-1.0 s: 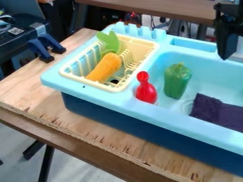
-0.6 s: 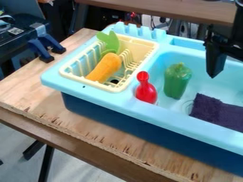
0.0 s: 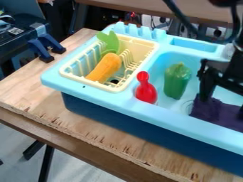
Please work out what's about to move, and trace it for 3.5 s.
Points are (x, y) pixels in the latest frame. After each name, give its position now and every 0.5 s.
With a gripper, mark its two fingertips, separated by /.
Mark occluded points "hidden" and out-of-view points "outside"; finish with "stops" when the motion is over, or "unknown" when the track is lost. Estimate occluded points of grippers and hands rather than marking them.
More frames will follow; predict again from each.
dark purple folded cloth: (220, 117) (220, 117) (220, 117) (221, 117) (222, 116) (225, 106) (222, 104) (222, 104)
black robot gripper: (204, 102)/(241, 119) (216, 115)/(242, 125) (218, 123)/(242, 131) (212, 121)/(242, 133) (207, 120)/(242, 134) (214, 106)/(242, 120) (206, 101)/(236, 115) (214, 70)/(242, 74)

